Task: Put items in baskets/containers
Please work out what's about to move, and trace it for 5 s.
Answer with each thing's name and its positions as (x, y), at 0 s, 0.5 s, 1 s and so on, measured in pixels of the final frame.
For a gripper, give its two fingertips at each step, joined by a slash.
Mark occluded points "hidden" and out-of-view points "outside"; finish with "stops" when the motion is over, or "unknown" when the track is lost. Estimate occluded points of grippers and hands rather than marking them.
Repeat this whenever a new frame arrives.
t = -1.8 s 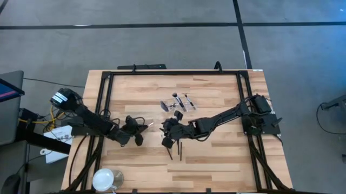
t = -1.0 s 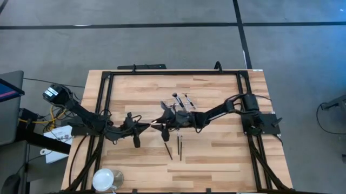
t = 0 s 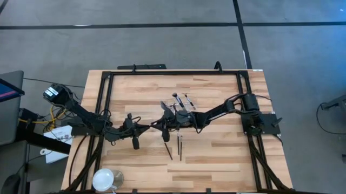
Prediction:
small pink makeup brush: (151, 126) (151, 126) (153, 124) (181, 106) (175, 106) stops
robot's left gripper: (150, 127)/(150, 127) (150, 127)/(150, 128) (149, 125)/(150, 128) (149, 125)/(150, 128) (149, 125)/(150, 128) (149, 128)/(150, 131) (158, 135)/(157, 138) (165, 138)/(164, 141) (164, 142)/(163, 144) (162, 144)/(159, 148) (161, 143)/(159, 146)
robot's right gripper: (151, 125)/(151, 124) (151, 125)/(151, 125) (154, 123)/(154, 122) (183, 105)/(184, 105) (182, 106)/(182, 106) (177, 112)/(179, 109) (173, 127)/(176, 123) stops

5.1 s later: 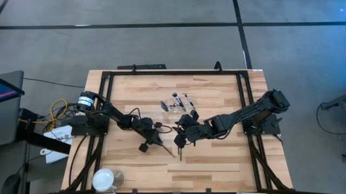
thin black makeup brush: (165, 148) (165, 146) (166, 145) (165, 144) (165, 143) (165, 142) (170, 137) (182, 124) (190, 114) (181, 117) (172, 120)
robot's left gripper: (160, 144)/(159, 145) (161, 144)/(161, 144) (162, 143)/(162, 143) (163, 142)/(163, 142) (162, 142)/(162, 142) (161, 144)/(161, 144) (164, 139)/(164, 139) (163, 136)/(163, 137) (166, 125)/(166, 126) (168, 117)/(167, 123) (167, 119)/(167, 124)
robot's right gripper: (173, 127)/(175, 124) (165, 146)/(167, 141) (166, 148)/(167, 143) (166, 145)/(168, 141) (165, 144)/(167, 140) (163, 141)/(164, 140) (168, 137)/(168, 137) (191, 114)/(192, 114) (187, 116)/(187, 116) (170, 122)/(170, 121) (166, 123)/(166, 123)

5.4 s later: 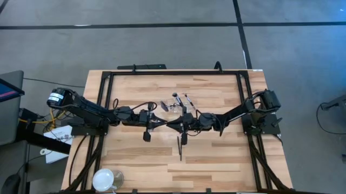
thin black makeup brush: (165, 123) (165, 123) (165, 123) (165, 122) (165, 120) (169, 115) (188, 107) (195, 101) (194, 101) (190, 101) (190, 101)
robot's left gripper: (167, 122)/(167, 122) (167, 124)/(167, 124) (167, 123)/(167, 124) (167, 123)/(167, 124) (168, 121)/(167, 122) (167, 113)/(168, 117) stops
robot's right gripper: (166, 124)/(166, 123) (164, 125)/(165, 120) (166, 124)/(167, 120) (164, 124)/(165, 119) (164, 121)/(164, 121) (167, 115)/(168, 114) (188, 107)/(189, 107) (192, 102)/(192, 101) (186, 98)/(186, 97) (184, 98)/(185, 96) (182, 103)/(183, 101)

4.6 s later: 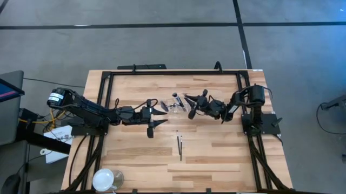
thin black makeup brush: (181, 148) (181, 148) (181, 148) (181, 148) (181, 148) (182, 148) (183, 147) (186, 146) (188, 145) stops
robot's left gripper: (167, 114)/(168, 120) (167, 116)/(168, 122) (165, 131)/(163, 137) stops
robot's right gripper: (184, 98)/(185, 96) (181, 106)/(182, 104) (171, 139)/(171, 136) (180, 139)/(183, 135) (178, 141)/(182, 137) (182, 139)/(183, 138) (182, 139)/(183, 138) (187, 145)/(189, 141) stops

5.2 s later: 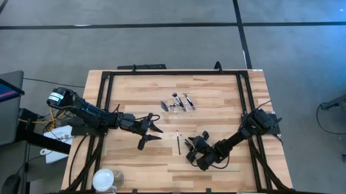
thin black makeup brush: (189, 144) (190, 142) (175, 140) (171, 140) (169, 140) stops
robot's left gripper: (163, 133)/(162, 138) (162, 137)/(160, 142) (162, 136)/(161, 142) (164, 139)/(162, 144) (164, 137)/(162, 142) (164, 136)/(163, 141) (163, 138)/(163, 139) stops
robot's right gripper: (187, 144)/(190, 139) (186, 140)/(187, 139) (171, 139)/(172, 139) (166, 138)/(166, 138) (165, 139)/(165, 139) (165, 139)/(165, 139) (164, 139)/(164, 139) stops

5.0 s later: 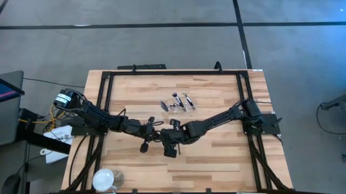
thin black makeup brush: (168, 141) hidden hidden hidden (188, 98) (185, 98) (184, 99) (186, 99) stops
robot's left gripper: (163, 139)/(163, 140) (163, 137)/(163, 139) (164, 132)/(164, 137) (164, 132)/(164, 137) (164, 133)/(163, 138) (164, 133)/(163, 137) (161, 134)/(160, 138) stops
robot's right gripper: (164, 138)/(164, 136) (164, 137)/(164, 136) (168, 139)/(168, 139) (188, 118)/(188, 117) (198, 97)/(198, 97) (180, 97)/(180, 97) (184, 96)/(184, 96) (185, 98)/(185, 97) (180, 115)/(182, 110) (176, 137)/(179, 130) (176, 138)/(181, 133)

